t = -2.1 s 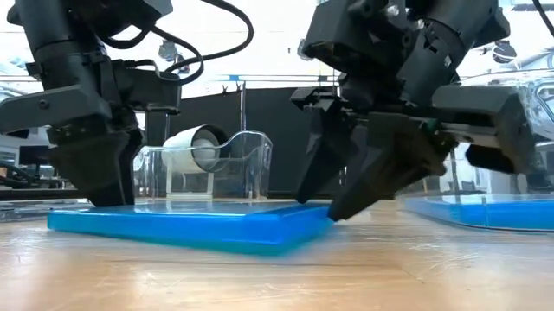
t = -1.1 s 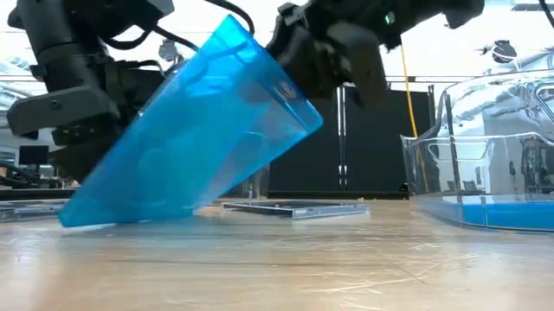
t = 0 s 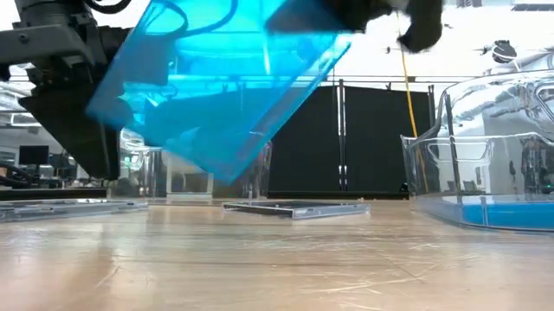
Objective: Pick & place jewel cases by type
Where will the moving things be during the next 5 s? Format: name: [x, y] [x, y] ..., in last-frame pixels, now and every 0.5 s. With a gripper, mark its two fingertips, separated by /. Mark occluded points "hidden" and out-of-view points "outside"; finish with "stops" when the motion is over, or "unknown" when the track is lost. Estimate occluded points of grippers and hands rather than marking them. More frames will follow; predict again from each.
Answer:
blue translucent Blu-ray case: [225, 56] [298, 26] [367, 4] [425, 25] [448, 33] [439, 26] [428, 19] [414, 7] [428, 9] [437, 15] [437, 26]
robot's left gripper: [117, 182]/[105, 181] [117, 180]/[105, 178] [118, 180]/[105, 178] [118, 180]/[106, 178] [121, 179]/[108, 178] [147, 169]/[139, 171] [178, 105]/[175, 102] [154, 68]/[147, 57] [136, 63]/[126, 52] [130, 69]/[122, 59] [129, 73]/[120, 64]
robot's right gripper: [270, 29]/[270, 29] outside outside [473, 5]/[473, 5] outside [467, 4]/[467, 4] [461, 32]/[461, 32] outside [464, 16]/[464, 16] [464, 18]/[464, 18] outside

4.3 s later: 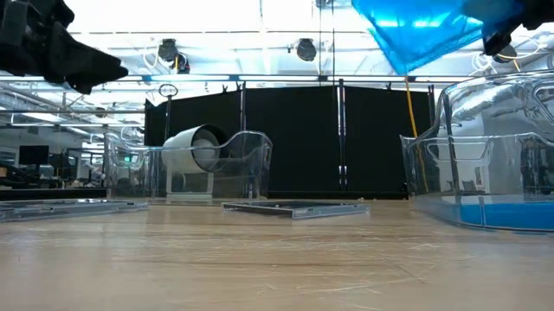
blue translucent Blu-ray case: [437, 10] [437, 21] [437, 32] [442, 53] [454, 89] [467, 124] [473, 139] [475, 141] [477, 147] [483, 169] [488, 191]
robot's right gripper: [468, 13]/[468, 13] [468, 16]/[468, 16] outside [461, 29]/[461, 29] [480, 50]/[480, 50] [485, 97]/[485, 97] [476, 107]/[475, 108] [492, 105]/[485, 111] [533, 90]/[522, 108] [516, 81]/[503, 99] [511, 156]/[511, 156]

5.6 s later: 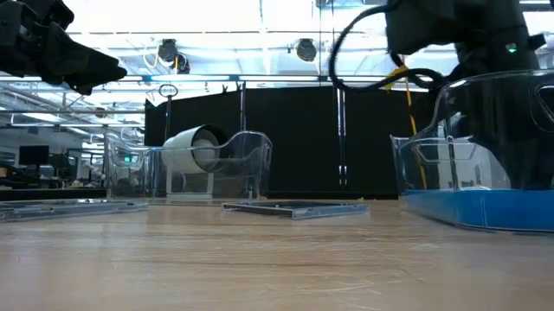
blue translucent Blu-ray case: [489, 198] [485, 197] [485, 197] [486, 197] [487, 198] [483, 197] [478, 196] [476, 196] [464, 195] stops
clear plastic bin: [489, 158] [485, 156] [485, 156] [486, 156] [487, 156] [483, 157] [478, 159] [476, 161] [466, 165] stops
blue translucent Blu-ray case: [494, 213] [490, 214] [490, 214] [491, 215] [492, 215] [487, 214] [481, 212] [479, 211] [468, 208] stops
robot's right gripper: outside [510, 192]/[510, 192] [548, 161]/[548, 161] outside outside [527, 167]/[527, 167] outside outside outside outside outside

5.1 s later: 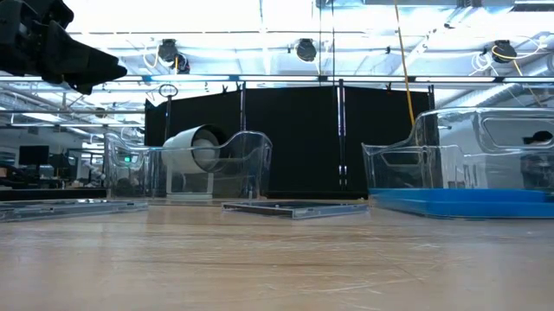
blue translucent Blu-ray case: [461, 195] [461, 195] [461, 195] [461, 195] [461, 195] [461, 195] [461, 195] [461, 195] [470, 186] [494, 164] [512, 169]
blue translucent Blu-ray case: hidden hidden hidden [547, 232] [484, 236] [405, 242] [390, 244] stops
clear plastic bin: [463, 166] [463, 166] [463, 166] [463, 166] [463, 166] [463, 166] [463, 166] [463, 166] [472, 160] [493, 147] [508, 148]
blue translucent Blu-ray case: [466, 207] [466, 207] [466, 207] [466, 207] [466, 207] [466, 207] [466, 207] [466, 207] [475, 203] [498, 190] [514, 193]
robot's left gripper: [129, 71]/[120, 62] [129, 71]/[120, 62] [129, 71]/[120, 62] [129, 71]/[120, 62] [130, 70]/[121, 61] [130, 70]/[121, 60] [131, 56]/[123, 39] [132, 84]/[114, 66] [191, 139]/[161, 134] [211, 206]/[192, 196] [223, 204]/[209, 194]
robot's right gripper: outside outside outside outside outside [383, 199]/[383, 199] outside outside [455, 9]/[455, 9] outside [521, 202]/[521, 202]

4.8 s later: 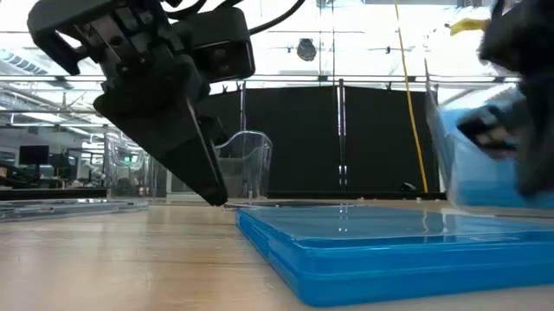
blue translucent Blu-ray case: [509, 151] [516, 195] [512, 196] [495, 195] [477, 195] [463, 194] stops
blue translucent Blu-ray case: [390, 244] [390, 244] [390, 244] [390, 244] [390, 244] [390, 244] [389, 244] [365, 237] [317, 213] [295, 171] [327, 188]
clear plastic bin: [506, 138] [511, 162] [507, 163] [491, 165] [474, 166] [461, 168] stops
blue translucent Blu-ray case: [512, 183] [516, 208] [512, 210] [495, 208] [477, 207] [463, 206] stops
robot's left gripper: [224, 203]/[211, 192] [217, 208]/[201, 199] [216, 209]/[198, 202] [218, 208]/[200, 202] [222, 206]/[204, 200] [218, 209]/[197, 206] [213, 212]/[192, 209] [198, 233]/[165, 243] [211, 233]/[188, 236] [209, 235]/[184, 241] [221, 229]/[198, 233]
robot's right gripper: [543, 213]/[543, 213] [488, 154]/[488, 154] outside outside outside [494, 180]/[494, 180] outside [552, 291]/[552, 291] [395, 226]/[395, 226] [344, 137]/[344, 137] [326, 159]/[326, 159]

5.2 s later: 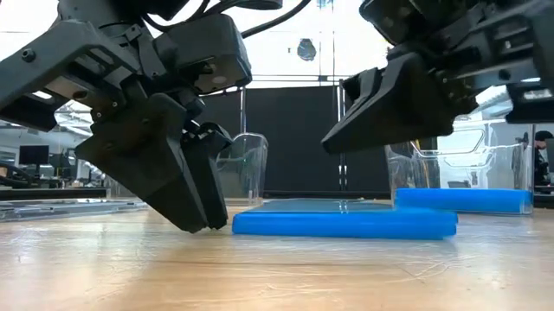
blue translucent Blu-ray case: [341, 219] [362, 219] [368, 219] [335, 219] [319, 192] [301, 160] [292, 145] [283, 138] [267, 135] [266, 135] [291, 140]
robot's left gripper: [223, 228]/[200, 232] [208, 236]/[185, 243] [233, 226]/[223, 234] [242, 223]/[235, 229] [240, 223]/[232, 229] [241, 223]/[233, 230] [247, 220]/[240, 226] stops
robot's right gripper: [325, 157]/[325, 157] [418, 217]/[418, 217] [462, 209]/[462, 209] [409, 238]/[409, 238] [385, 176]/[385, 176] [372, 129]/[372, 129] [334, 94]/[334, 94] [306, 95]/[306, 95] [288, 97]/[288, 97] [292, 99]/[286, 99] [288, 110]/[284, 100]

